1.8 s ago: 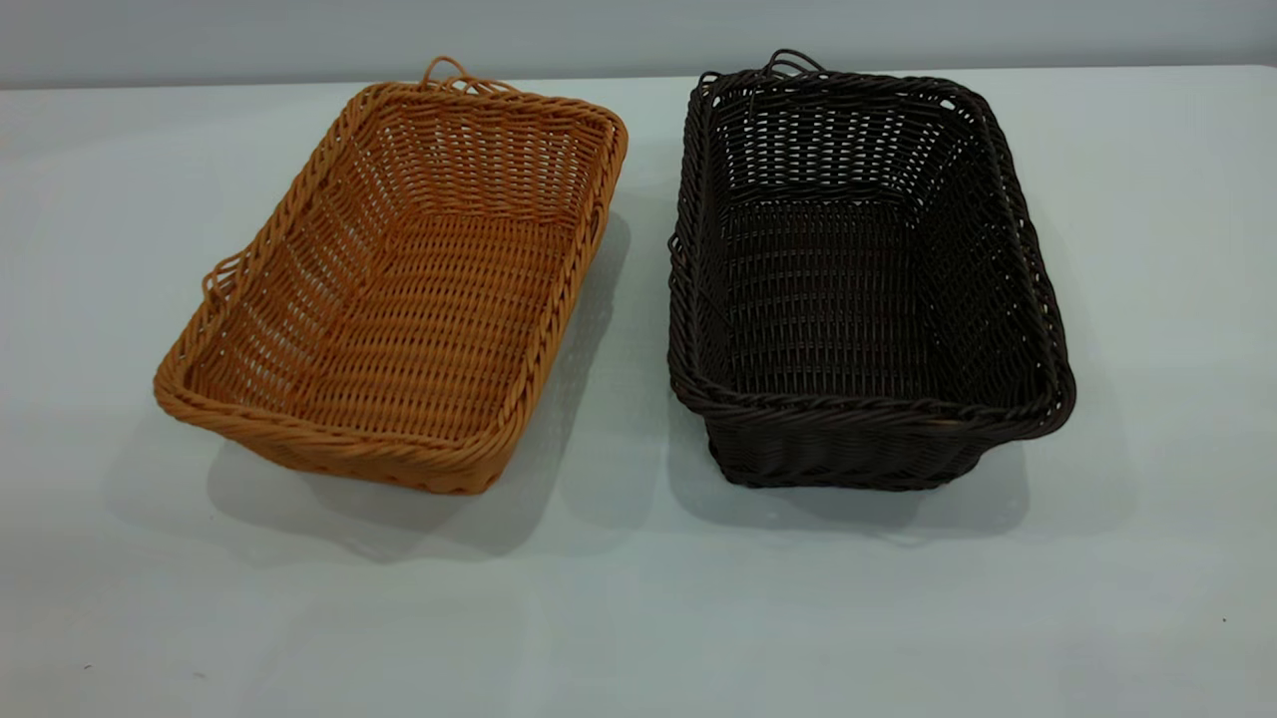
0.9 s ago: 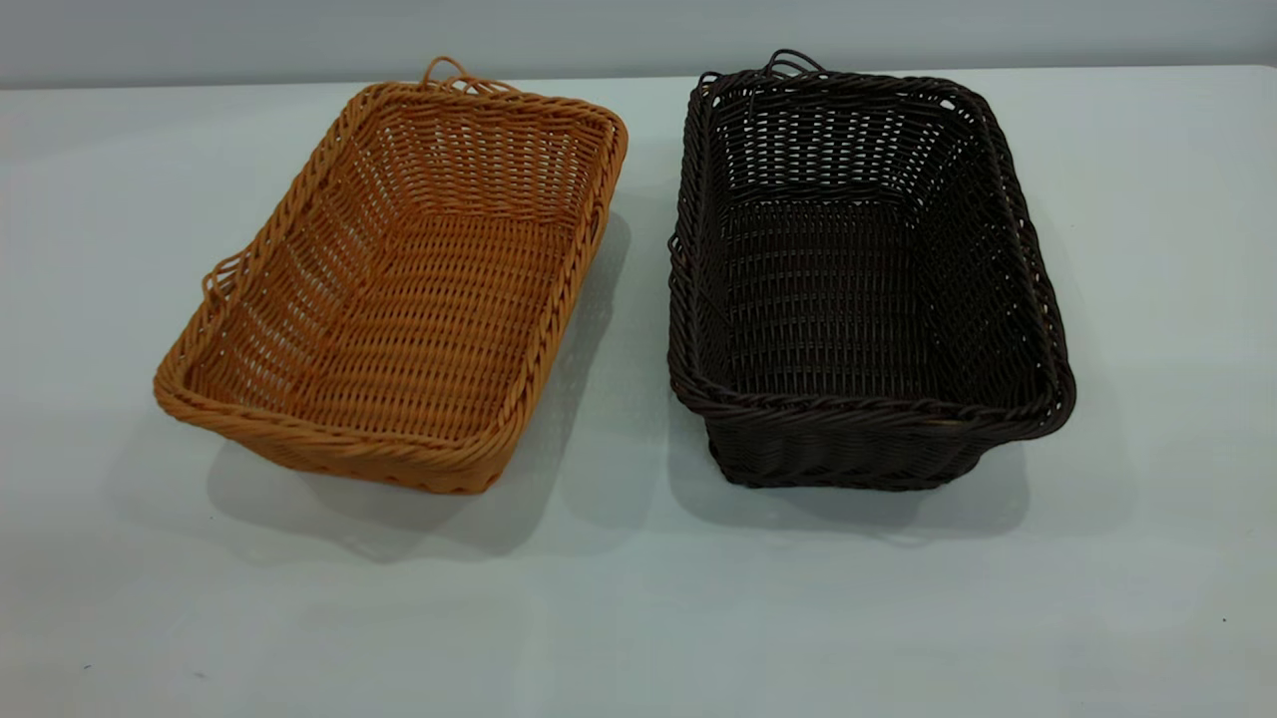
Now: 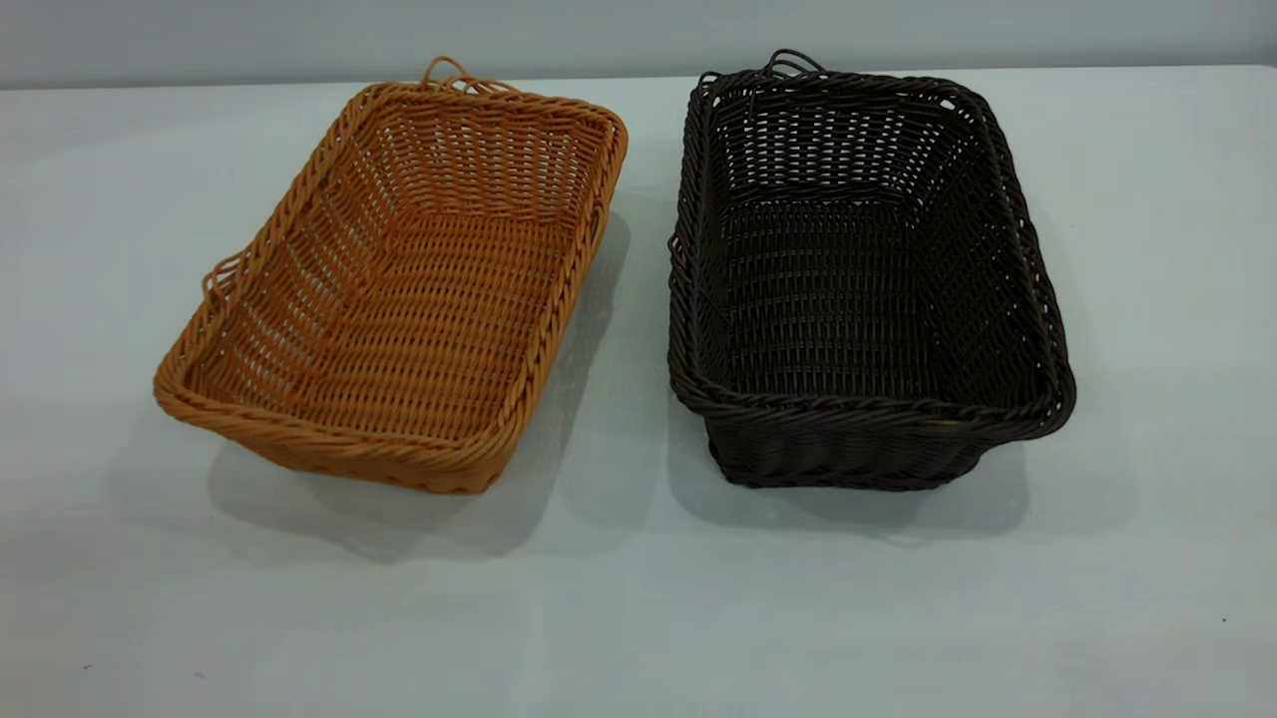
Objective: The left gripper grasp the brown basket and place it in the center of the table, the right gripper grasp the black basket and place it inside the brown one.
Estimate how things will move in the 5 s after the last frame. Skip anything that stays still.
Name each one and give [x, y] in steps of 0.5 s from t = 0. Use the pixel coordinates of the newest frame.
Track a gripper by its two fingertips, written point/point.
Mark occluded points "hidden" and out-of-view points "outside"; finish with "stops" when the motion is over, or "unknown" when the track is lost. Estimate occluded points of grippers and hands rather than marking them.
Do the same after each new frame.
brown wicker basket: [403, 287] [403, 287] [403, 287] [403, 287] [403, 287] [403, 287] [406, 287] [417, 289] [444, 295] [487, 307] [532, 316]
black wicker basket: [860, 279] [860, 279] [860, 279] [860, 279] [860, 279] [858, 277] [855, 274] [852, 268] [872, 214] [919, 106] [968, 13]
robot's left gripper: outside outside outside outside outside outside [48, 143]/[137, 134] [279, 260]/[347, 260] [340, 296]/[350, 297] [354, 287]/[362, 291] [531, 216]/[532, 226]
robot's right gripper: outside outside [1027, 190]/[1116, 262] [723, 381]/[810, 486] [723, 352]/[777, 453] [807, 394]/[843, 477] [796, 396]/[830, 476] [794, 396]/[830, 476] [815, 420]/[825, 442] [925, 178]/[935, 199] outside

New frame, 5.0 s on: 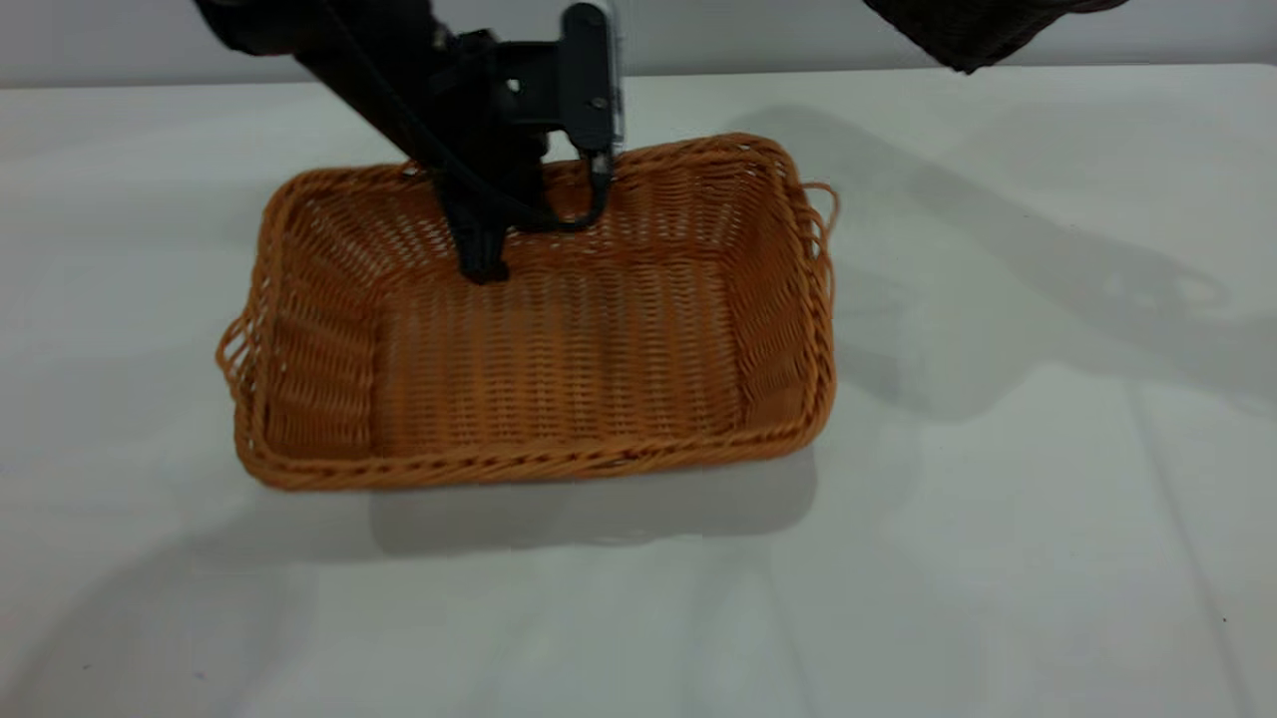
brown wicker basket: [537, 315] [546, 311] [554, 305] [559, 299] [559, 299] [562, 303] [569, 313] stops
black wicker basket: [974, 12] [973, 13] [975, 13] [987, 7] [804, 51] [547, 154] [565, 241] stops
robot's left gripper: [540, 213]/[540, 223] [565, 209]/[565, 223] [574, 173]/[577, 227] [564, 42]/[569, 104] outside outside outside outside outside outside outside
robot's right gripper: outside outside outside outside outside/[943, 18] [782, 228]/[801, 234] [783, 282]/[811, 288] [799, 179]/[878, 184] outside outside outside

